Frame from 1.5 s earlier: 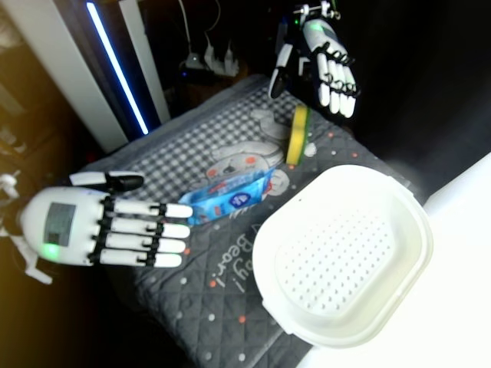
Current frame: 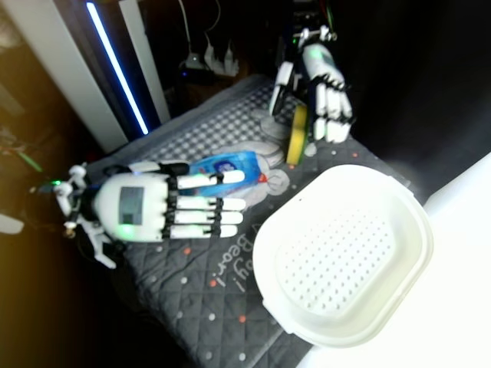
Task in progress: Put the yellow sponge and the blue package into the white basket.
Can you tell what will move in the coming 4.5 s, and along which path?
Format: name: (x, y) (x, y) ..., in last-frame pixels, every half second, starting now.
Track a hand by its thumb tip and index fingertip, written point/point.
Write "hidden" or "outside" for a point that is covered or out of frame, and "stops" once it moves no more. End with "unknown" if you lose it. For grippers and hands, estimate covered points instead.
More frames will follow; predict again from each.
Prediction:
yellow sponge: (298, 135) (297, 135) (294, 134) (290, 129) (300, 123) (328, 150) (336, 188) (336, 212) stops
blue wipes package: (218, 176) (218, 175) (218, 174) (218, 174) (239, 180) (284, 210) (309, 250) (317, 267) stops
left robot hand: (189, 168)/(244, 176) (196, 161)/(251, 170) (203, 160)/(252, 169) (210, 166)/(244, 174) (227, 173)/(265, 182) (271, 200)/(308, 213) (303, 200)/(355, 225) (262, 171)/(325, 191) (164, 151)/(215, 163) (127, 151)/(158, 165)
right robot hand: (272, 114)/(318, 139) (274, 119)/(319, 150) (278, 120)/(315, 153) (285, 116)/(304, 144) (297, 106)/(304, 137) (322, 132)/(348, 164) (308, 166)/(360, 202) (285, 139)/(352, 165) (263, 81)/(327, 87) (253, 62)/(319, 61)

